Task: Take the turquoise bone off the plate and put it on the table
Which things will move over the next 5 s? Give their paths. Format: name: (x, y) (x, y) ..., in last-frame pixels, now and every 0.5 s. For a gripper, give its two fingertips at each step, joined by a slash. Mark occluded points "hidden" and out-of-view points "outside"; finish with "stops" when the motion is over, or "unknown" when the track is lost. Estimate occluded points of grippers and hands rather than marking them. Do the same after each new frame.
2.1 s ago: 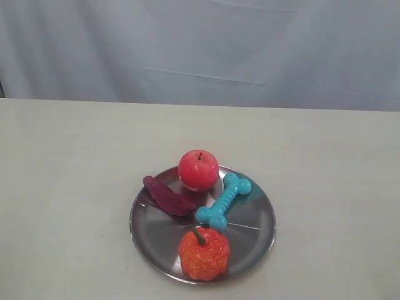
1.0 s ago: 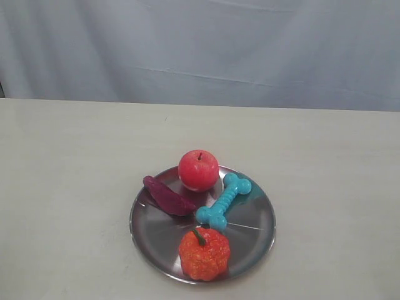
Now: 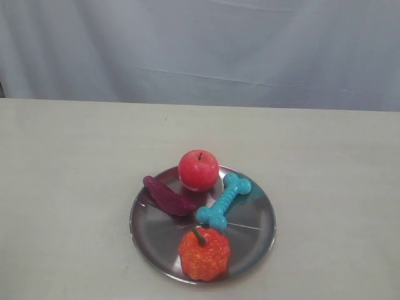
robot's right gripper: outside (357, 176)/(357, 176) (265, 133)/(265, 133) (247, 165)/(247, 165) (231, 170)/(243, 171) (215, 166)/(248, 171) (210, 184)/(241, 190) (212, 191)/(242, 197) (217, 194)/(246, 198) (215, 198)/(244, 203) (221, 199)/(237, 202)

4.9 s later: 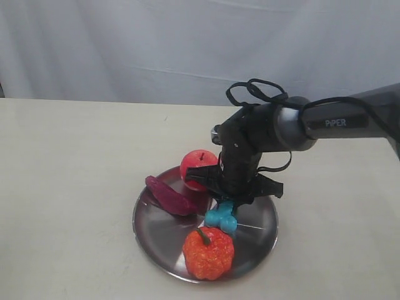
turquoise toy bone: (228, 202) (232, 193) (305, 154) (350, 175) (316, 211) (310, 216) (310, 222) stops
robot's right gripper: (220, 199)/(238, 202) (224, 197)/(240, 200) (251, 135)/(272, 136) (330, 185)/(353, 183) (302, 211)/(320, 210) (300, 210)/(318, 209) (299, 222)/(316, 222) (298, 223)/(316, 223) (293, 211)/(337, 211) (355, 148)/(394, 151) outside

